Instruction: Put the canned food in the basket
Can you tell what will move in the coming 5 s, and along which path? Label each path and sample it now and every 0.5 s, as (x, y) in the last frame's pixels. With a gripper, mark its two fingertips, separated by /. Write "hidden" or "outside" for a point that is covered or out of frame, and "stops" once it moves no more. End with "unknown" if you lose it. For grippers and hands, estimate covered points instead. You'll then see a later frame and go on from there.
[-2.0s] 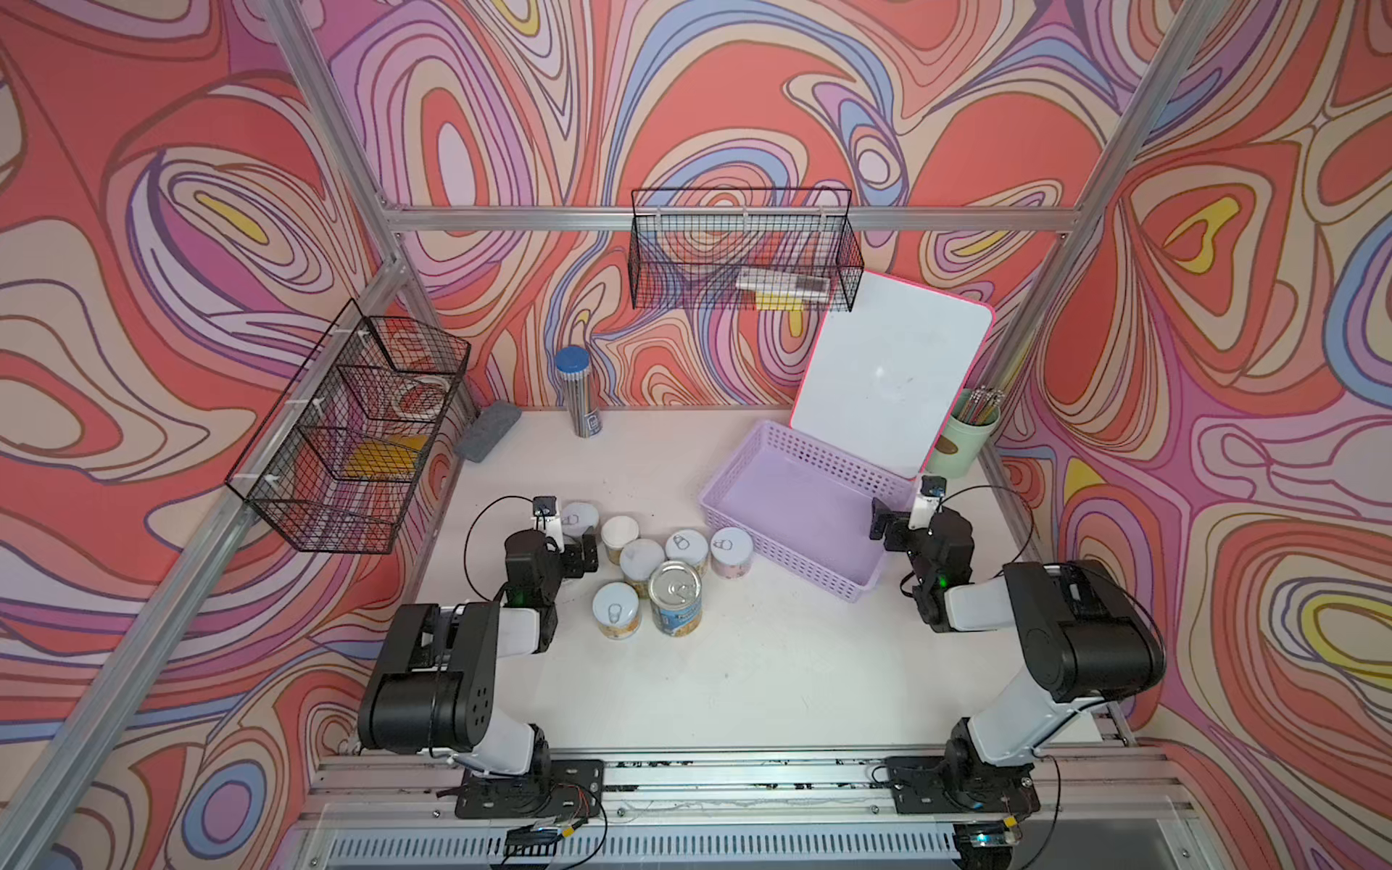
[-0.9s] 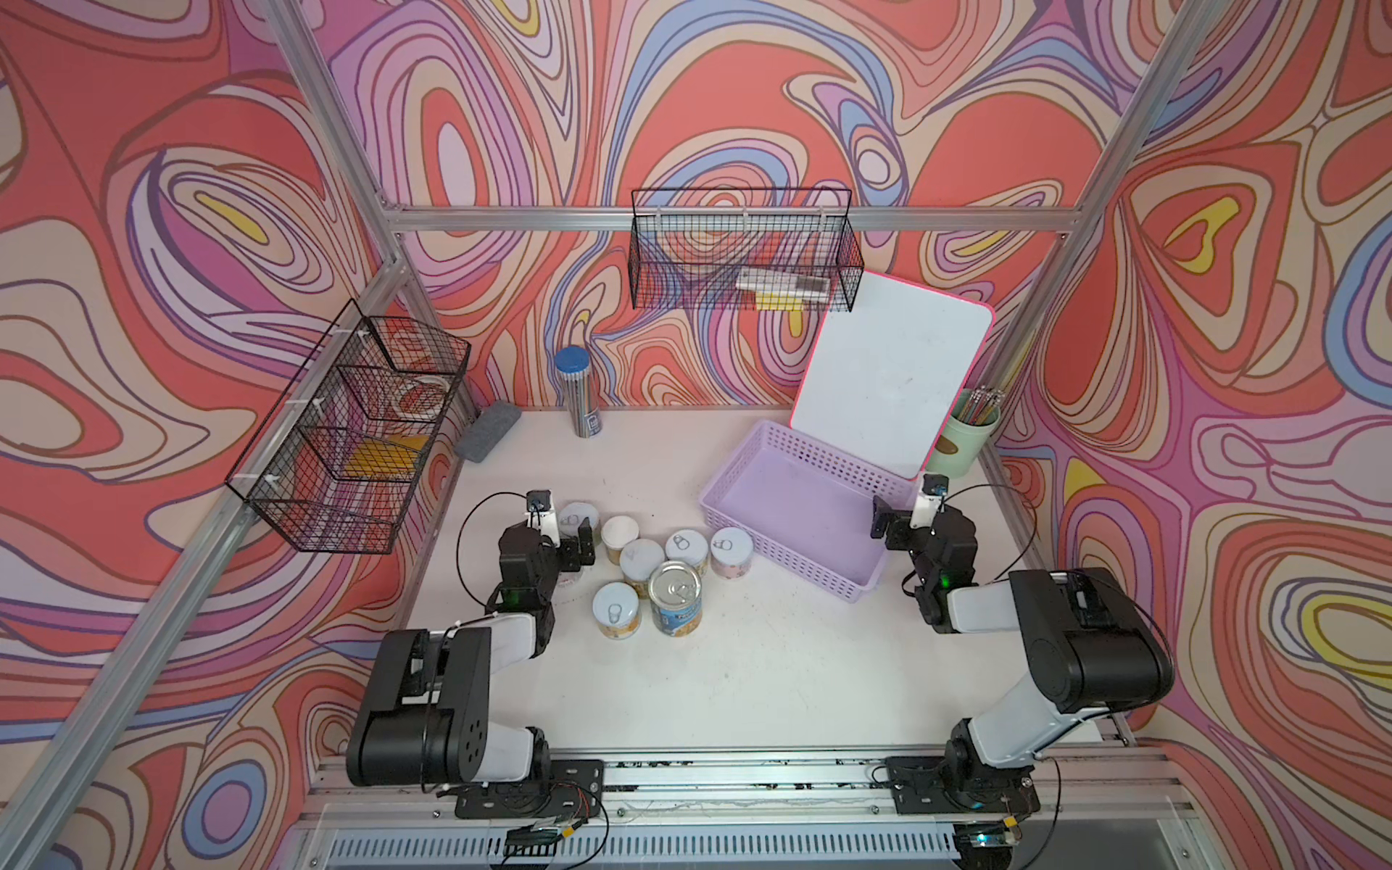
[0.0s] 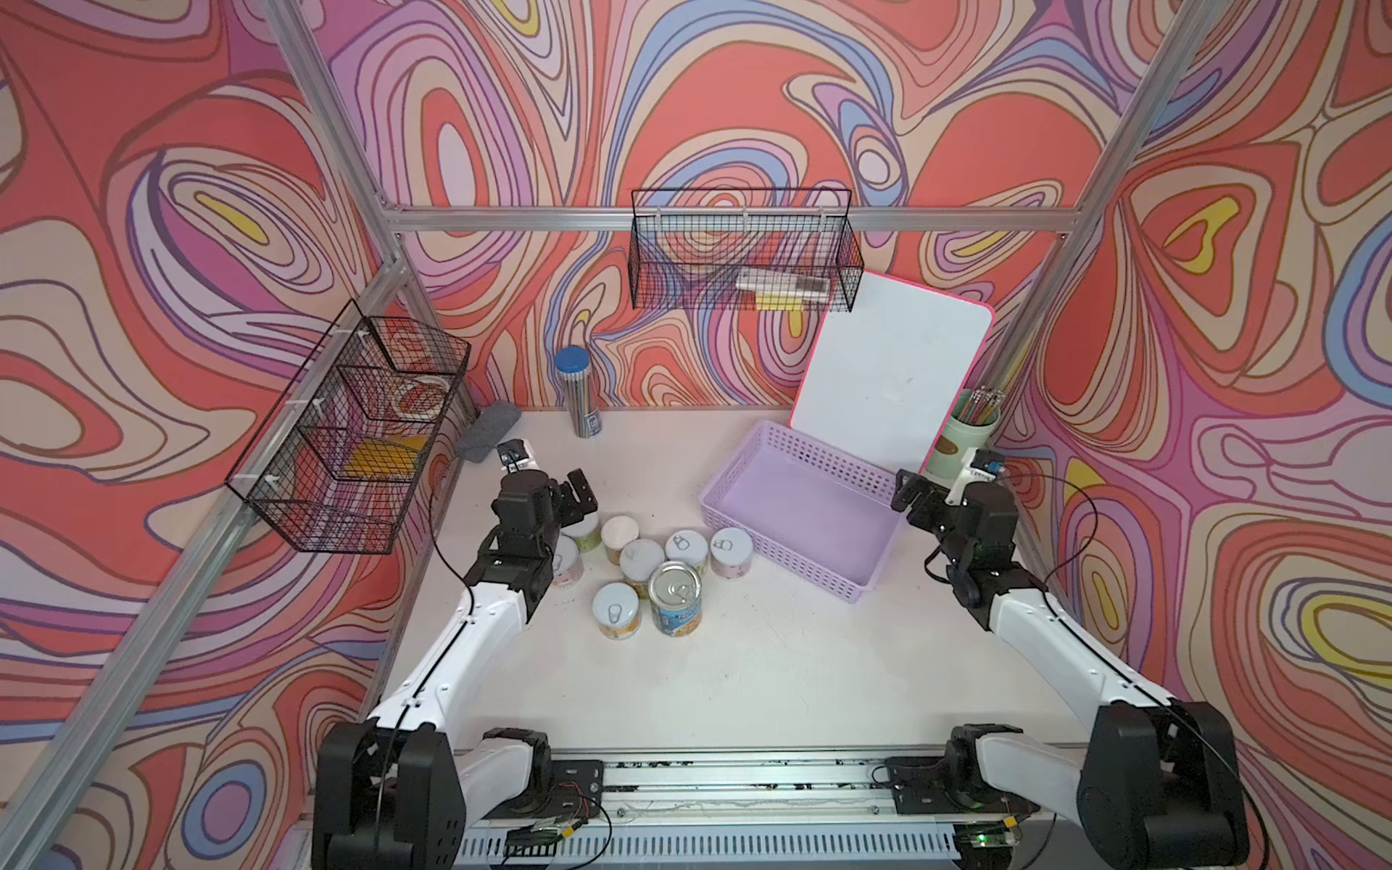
purple plastic basket: (805, 507) (805, 507) (805, 507) (805, 507) (805, 508) (800, 509) (783, 506) (768, 503) stops
robot's left gripper: (528, 492)/(580, 473) (597, 479)/(647, 467) (662, 466)/(710, 469) (691, 475)/(734, 482) (712, 488)/(750, 494) (711, 510)/(744, 515) (687, 523)/(722, 529) (670, 529)/(711, 535) (661, 520)/(710, 526) (635, 525)/(688, 529) (598, 560)/(656, 556)
robot's right gripper: (901, 474)/(950, 494) (885, 478)/(930, 504) (886, 507)/(933, 535) (879, 520)/(922, 544) (876, 527)/(912, 545) (862, 527)/(894, 543) (838, 517)/(870, 530) (820, 511)/(853, 521) (822, 500)/(871, 513) (817, 491)/(869, 503) (738, 527)/(788, 519)

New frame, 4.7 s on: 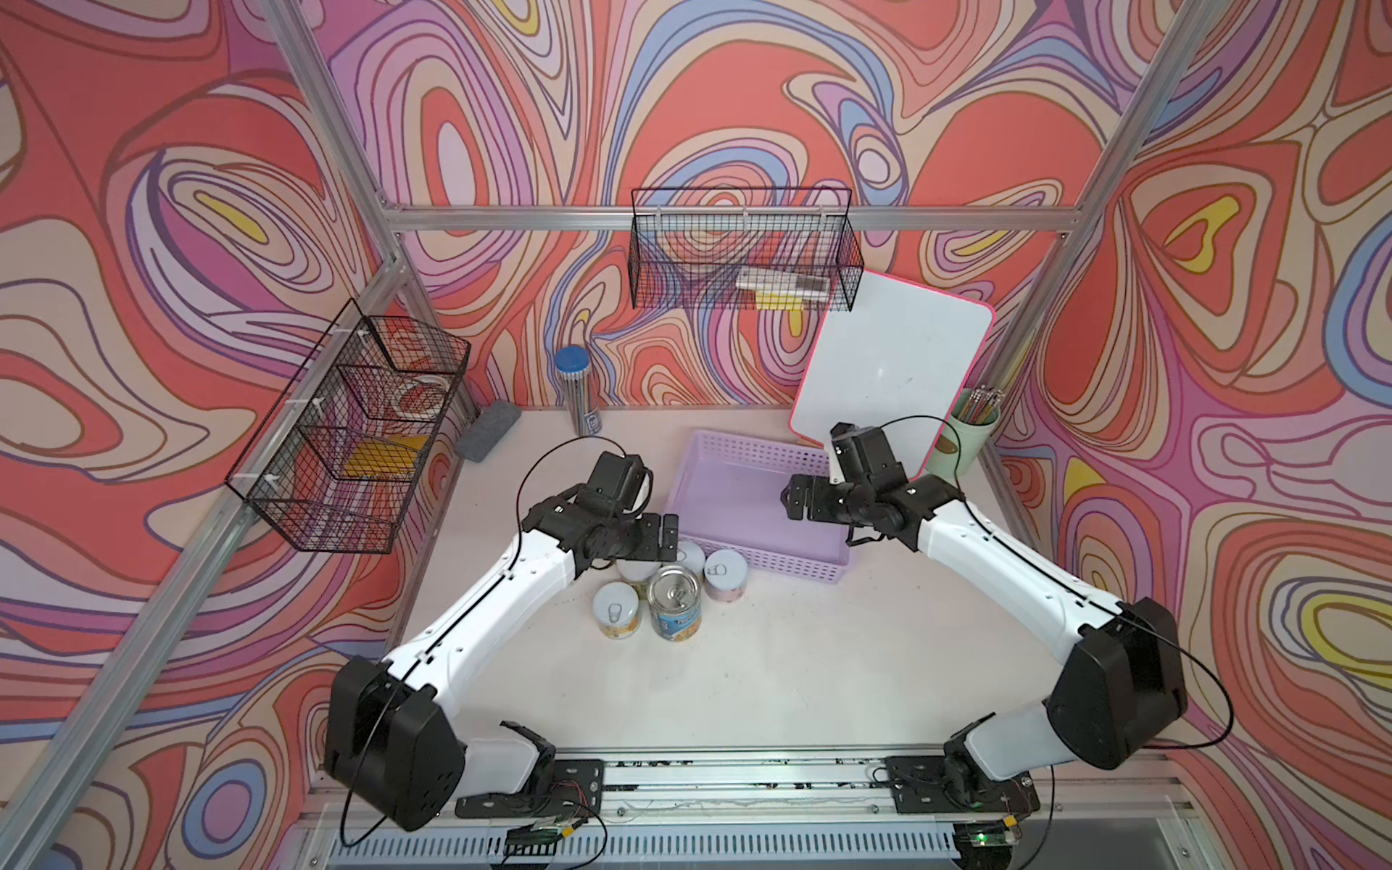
large blue can: (674, 602) (674, 602) (674, 602) (674, 602) (676, 605) (676, 605) (677, 605) (683, 605) (707, 587) (746, 547) (772, 504)
robot's left gripper: (620, 539)/(675, 540) (580, 571)/(636, 559) (574, 579)/(617, 552) (568, 580)/(604, 546) (569, 581)/(604, 548) (569, 581)/(605, 548) (568, 581)/(605, 549) (585, 576)/(627, 552) (613, 562)/(658, 549) (640, 552)/(687, 546) (677, 536)/(726, 539)
robot's right gripper: (785, 498)/(836, 503) (709, 558)/(756, 540) (665, 595)/(709, 563) (651, 609)/(695, 572) (648, 610)/(692, 572) (651, 608)/(690, 574) (652, 610)/(691, 575) (661, 605)/(702, 569) (684, 588)/(726, 551) (719, 543)/(766, 515) (763, 482)/(813, 468)

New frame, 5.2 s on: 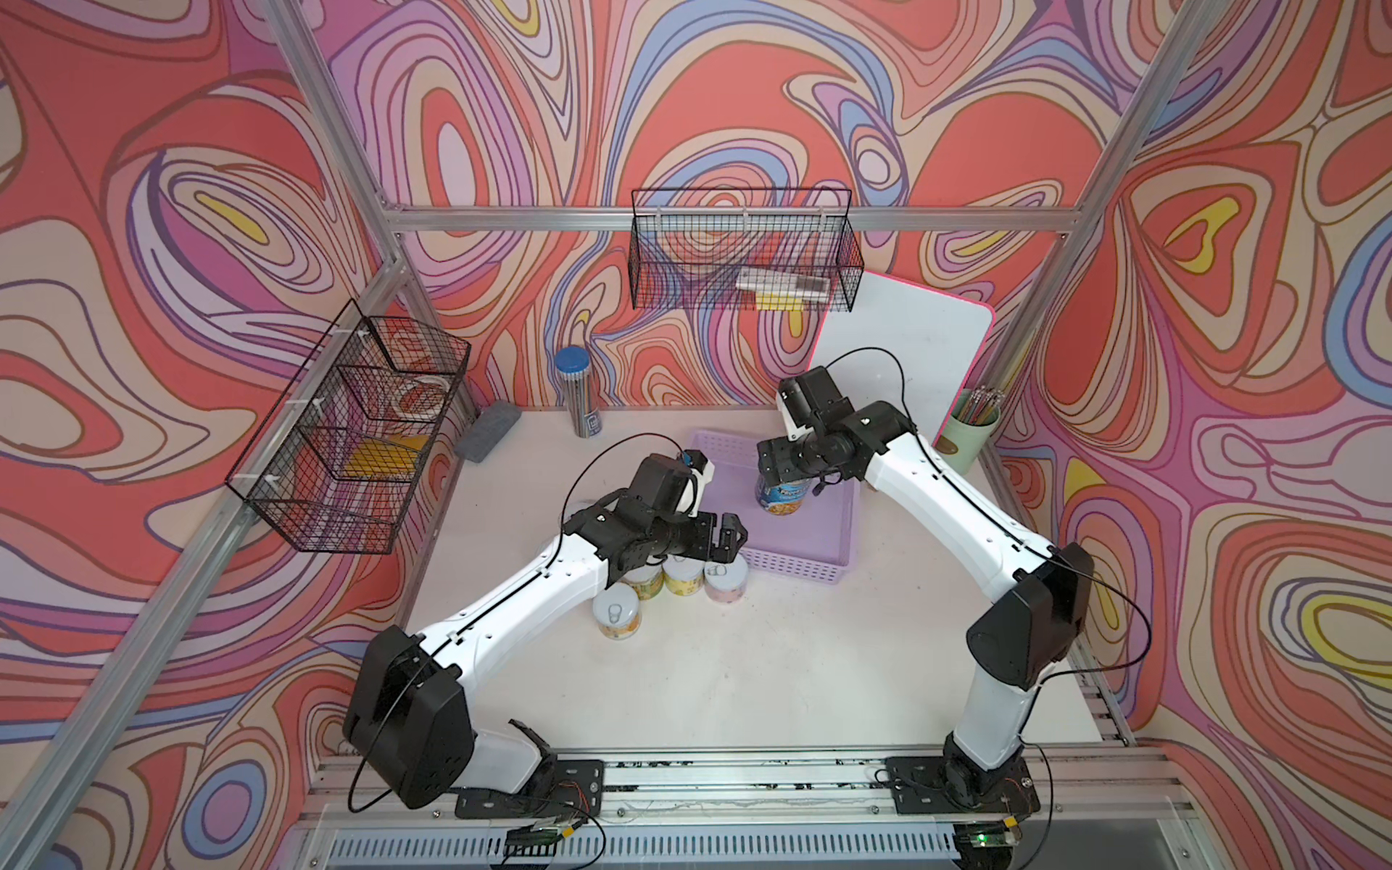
large blue can: (781, 483) (795, 480) (810, 478) (824, 479) stops
robot's left gripper: (696, 530)/(746, 537) (720, 519)/(769, 530) (731, 525)/(780, 538) (736, 527)/(786, 541) (736, 530)/(786, 545) (733, 529)/(783, 544) (728, 530)/(779, 545) (693, 545)/(745, 562) (649, 558)/(705, 573) (594, 576)/(651, 573) (584, 590)/(632, 570)
robot's right gripper: (764, 466)/(813, 456) (777, 462)/(823, 457) (788, 463)/(833, 460) (808, 461)/(854, 459) (811, 464)/(856, 463) (811, 465)/(856, 464) (807, 460)/(857, 460) (800, 446)/(852, 452) (741, 483)/(793, 478) (697, 503)/(748, 492) (661, 523)/(710, 508)

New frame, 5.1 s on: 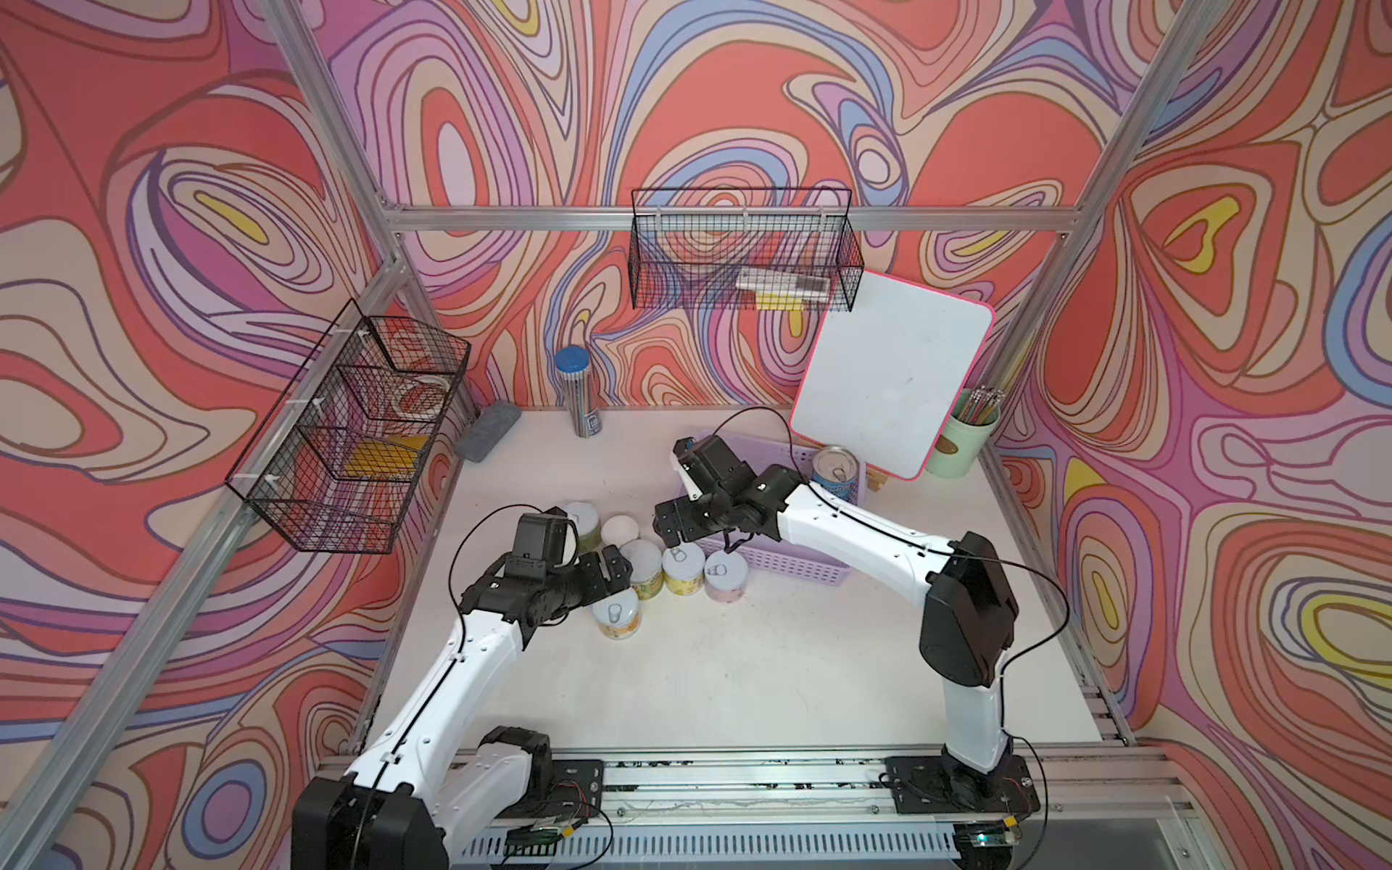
yellow-green can: (639, 568) (639, 568) (639, 568) (639, 568) (639, 568) (639, 568) (639, 565) (644, 555) (664, 548) (690, 539) (734, 529)
robot's left gripper: (582, 590)/(629, 568) (571, 588)/(609, 555) (562, 582)/(594, 546) (561, 582)/(592, 545) (562, 580)/(592, 543) (563, 582)/(593, 545) (563, 581)/(592, 544) (561, 556)/(592, 523) (579, 543)/(614, 513) (605, 536)/(641, 509) (643, 519)/(681, 497)
robot's right gripper: (657, 527)/(705, 511) (629, 550)/(677, 529) (618, 567)/(664, 543) (618, 571)/(662, 547) (619, 573)/(660, 549) (619, 575)/(658, 552) (620, 575)/(657, 552) (618, 549)/(657, 527) (633, 543)/(673, 519) (669, 533)/(710, 511) (716, 514)/(758, 499)

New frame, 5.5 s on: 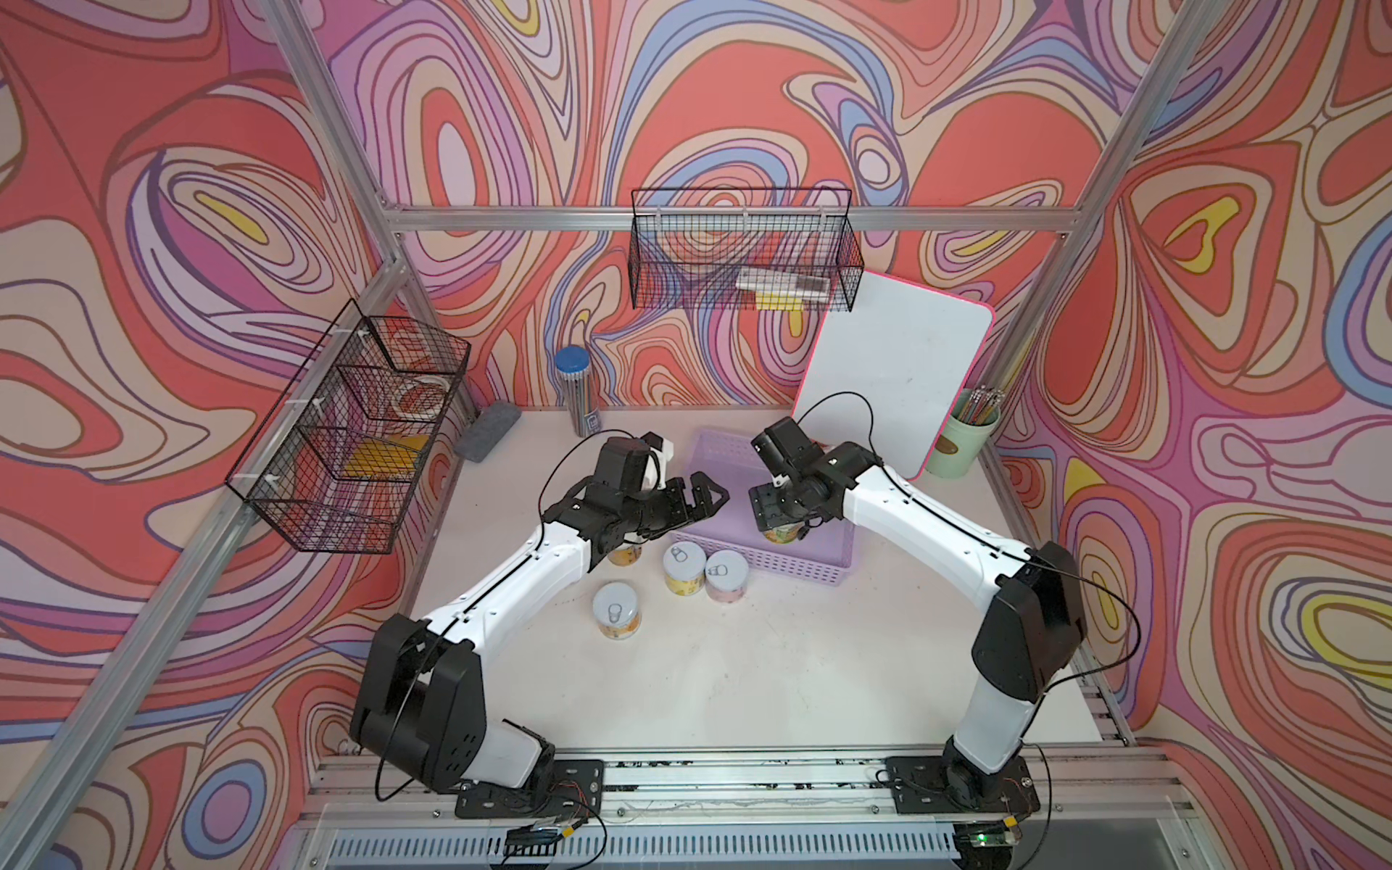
yellow-green can: (779, 518) (803, 518) (813, 513) (820, 519) stops
robot's left gripper: (688, 515)/(728, 497) (717, 524)/(759, 511) (717, 528)/(761, 518) (716, 528)/(760, 518) (718, 531)/(762, 522) (718, 531)/(763, 522) (716, 534)/(761, 526) (715, 537)/(761, 530) (704, 543)/(752, 538) (710, 544)/(758, 542) (670, 541)/(723, 541)
robot's right gripper: (761, 511)/(804, 501) (788, 509)/(831, 505) (801, 501)/(843, 504) (805, 509)/(846, 514) (808, 508)/(849, 514) (804, 502)/(852, 510) (807, 502)/(854, 510) (811, 503)/(858, 511) (814, 505)/(865, 512) (817, 504)/(868, 510) (803, 496)/(855, 502)

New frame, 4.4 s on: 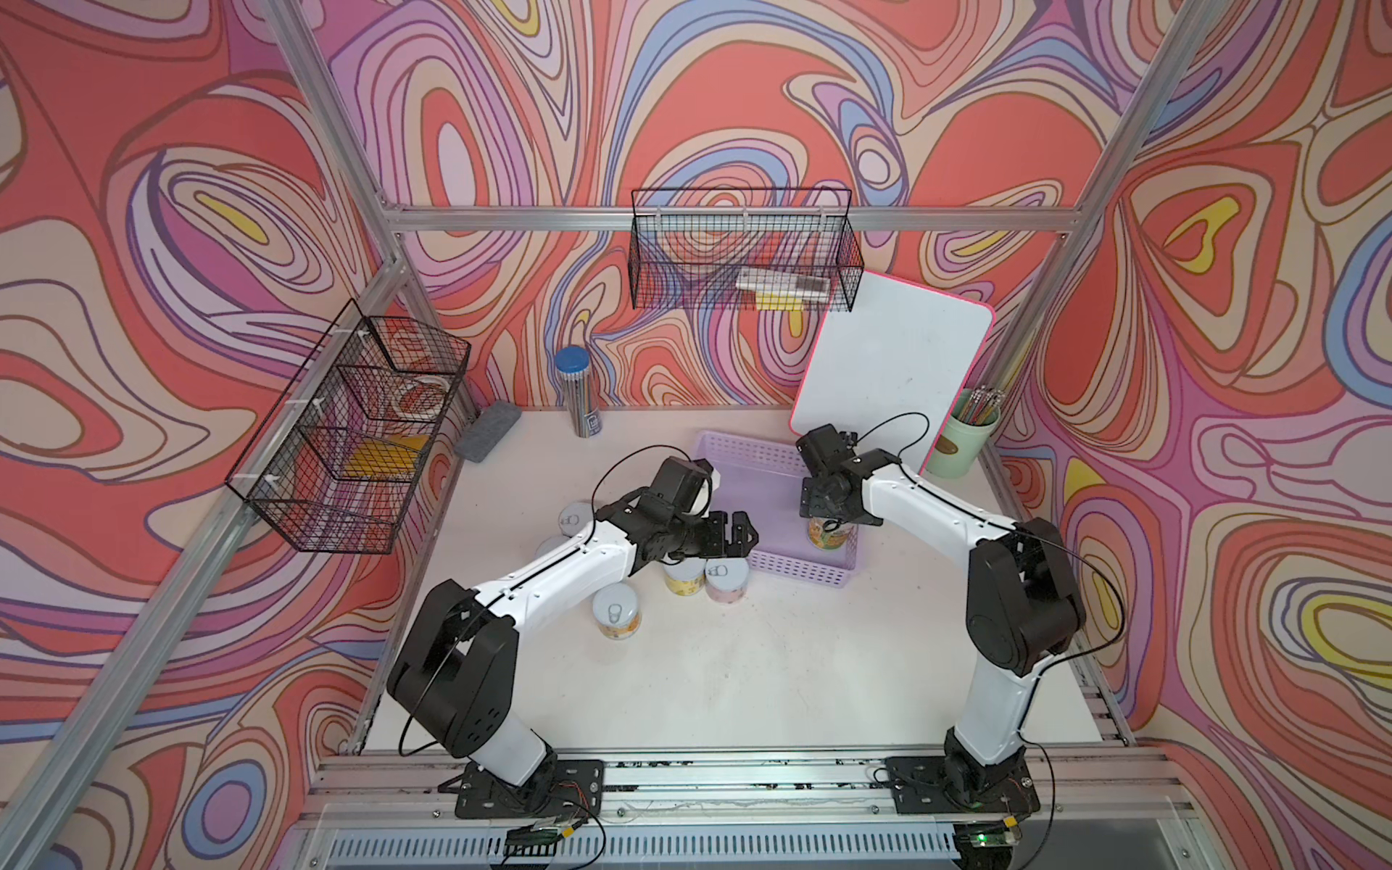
orange can with white lid: hidden hidden (620, 539) (620, 539) (620, 539) (620, 539) (620, 539) (620, 539) (620, 539) (625, 525) (651, 521)
robot's left gripper: (710, 543)/(757, 540) (680, 545)/(732, 545) (601, 546)/(655, 535) (564, 568)/(608, 540) (558, 573)/(596, 539) (553, 576)/(588, 541) (554, 578)/(588, 542) (555, 579)/(589, 543) (555, 579)/(589, 543) (547, 556)/(584, 524) (572, 558)/(612, 531)
robot's right gripper: (818, 504)/(868, 510) (804, 503)/(856, 509) (726, 490)/(777, 485) (662, 504)/(707, 490) (629, 521)/(670, 501) (608, 538)/(648, 514) (603, 543)/(641, 520) (604, 544)/(637, 523) (605, 543)/(635, 524) (601, 509)/(634, 490) (632, 521)/(666, 501)

